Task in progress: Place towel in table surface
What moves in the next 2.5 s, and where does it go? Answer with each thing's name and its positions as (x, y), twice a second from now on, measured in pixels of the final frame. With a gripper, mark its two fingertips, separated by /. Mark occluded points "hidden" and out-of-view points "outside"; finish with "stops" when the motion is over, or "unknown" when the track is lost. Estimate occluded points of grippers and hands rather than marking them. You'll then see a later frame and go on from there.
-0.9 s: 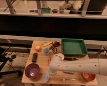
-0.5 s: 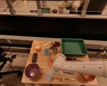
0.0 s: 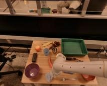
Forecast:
light blue towel: (49, 77) (47, 78) (46, 78) (46, 78) (47, 78) (47, 78)
robot's right gripper: (54, 77)/(52, 74) (52, 78)/(50, 75) (52, 79)/(49, 74) (54, 81)/(47, 71) stops

